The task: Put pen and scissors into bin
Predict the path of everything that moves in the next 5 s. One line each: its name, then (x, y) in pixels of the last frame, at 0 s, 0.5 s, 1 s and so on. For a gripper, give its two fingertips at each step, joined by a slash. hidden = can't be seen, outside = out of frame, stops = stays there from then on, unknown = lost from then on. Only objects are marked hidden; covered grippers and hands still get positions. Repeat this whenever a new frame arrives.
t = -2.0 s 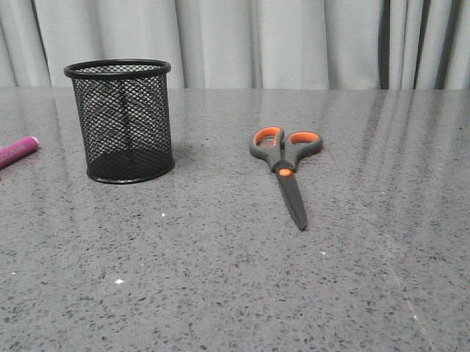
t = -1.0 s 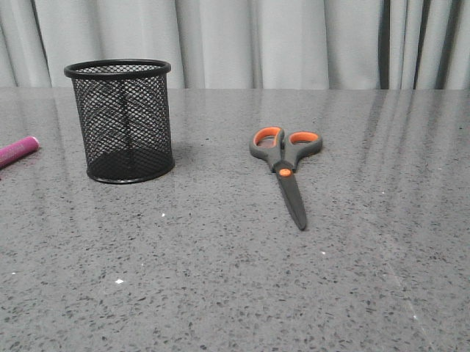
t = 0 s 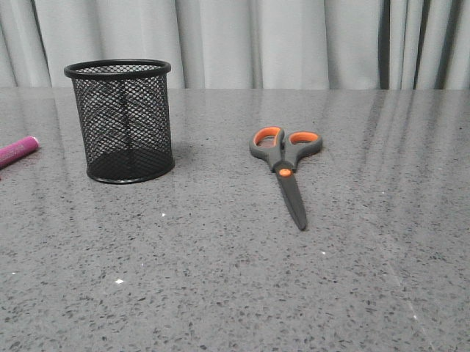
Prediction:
robot's left gripper: outside outside outside outside outside outside outside outside outside outside outside/(25, 164)

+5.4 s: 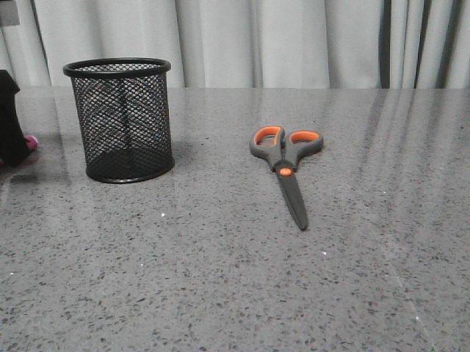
pink pen: (9, 155) (13, 154) hidden hidden (137, 40) (137, 45) (137, 48) (127, 99) stops
robot's left gripper: (1, 176)/(28, 176) (11, 178)/(18, 178) outside outside (151, 20)/(158, 18) (166, 35)/(173, 34) (166, 37)/(173, 36) (162, 42)/(186, 38) outside outside outside

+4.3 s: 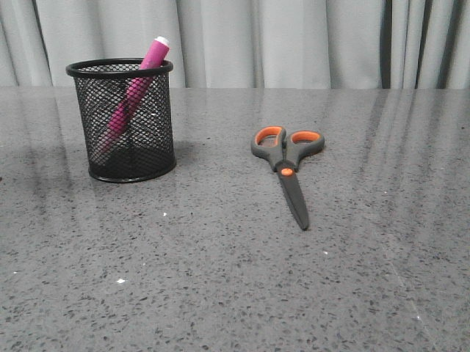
gray and orange scissors: (287, 166) (287, 166) (287, 166) (287, 166) (287, 166) (287, 166) (287, 166) (287, 166) (287, 166) (281, 139) (274, 106)
robot's right gripper: outside outside outside outside (275, 17)/(330, 23) (269, 134)/(317, 125) (266, 144)/(313, 136) (272, 159)/(318, 152) (261, 153)/(307, 149) (263, 163)/(307, 157) (272, 149)/(293, 146)

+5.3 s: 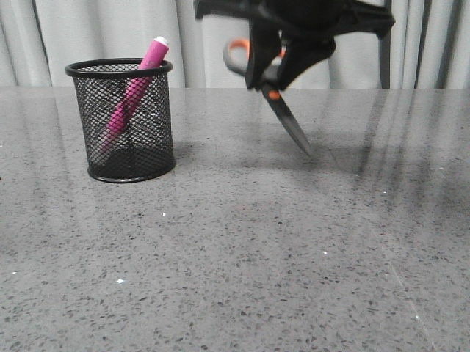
gray and orange scissors: (270, 87) (212, 61) (154, 35) (108, 20) (111, 49) (115, 61) (114, 64) (108, 67) (102, 71) stops
robot's right gripper: (257, 77)/(278, 77) outside outside outside (87, 28)/(107, 28) (88, 29)/(108, 28) (98, 43)/(118, 43) (95, 40)/(116, 41) outside outside outside

